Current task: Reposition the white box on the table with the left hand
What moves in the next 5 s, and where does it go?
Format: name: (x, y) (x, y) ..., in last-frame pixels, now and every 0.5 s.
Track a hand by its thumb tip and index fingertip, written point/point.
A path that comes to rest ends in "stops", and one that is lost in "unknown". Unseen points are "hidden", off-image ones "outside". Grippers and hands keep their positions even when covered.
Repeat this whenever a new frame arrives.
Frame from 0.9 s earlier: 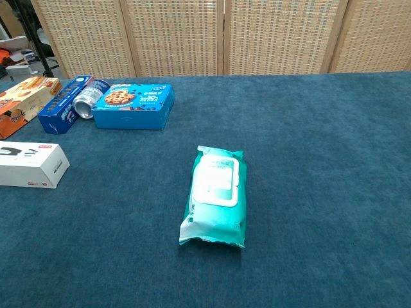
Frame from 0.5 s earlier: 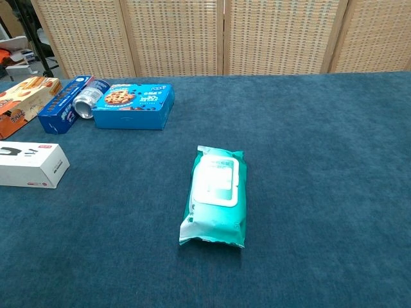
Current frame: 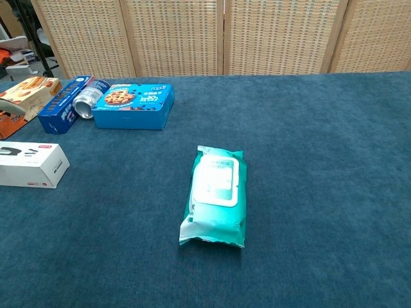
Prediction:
white cardboard box: (22, 164) (22, 164) (22, 164) (22, 159) (35, 133) (55, 129) (69, 149) (63, 164) (59, 166) stops
left robot hand: (0, 172)/(25, 114) (21, 176)/(67, 119) (30, 177)/(62, 145) (29, 167)/(56, 138) (35, 136)/(55, 103) (43, 128)/(54, 90) (54, 147)/(62, 109) (50, 168)/(60, 114) (11, 164)/(20, 82) (13, 156)/(43, 65) (42, 168)/(82, 93)

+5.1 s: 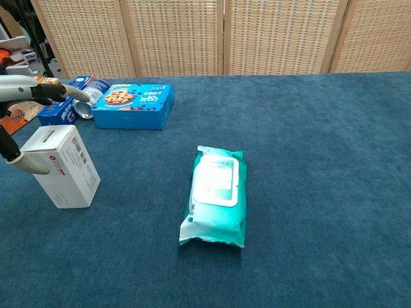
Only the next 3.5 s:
white cardboard box: (60, 166) (62, 167) (62, 163) (64, 143) (71, 141) (76, 178) (73, 191) (73, 191)
left robot hand: (49, 172)/(89, 100) (51, 169)/(80, 121) (50, 163)/(72, 126) (45, 141)/(61, 106) (42, 139)/(55, 107) (43, 179)/(59, 132) (31, 196)/(51, 126) outside

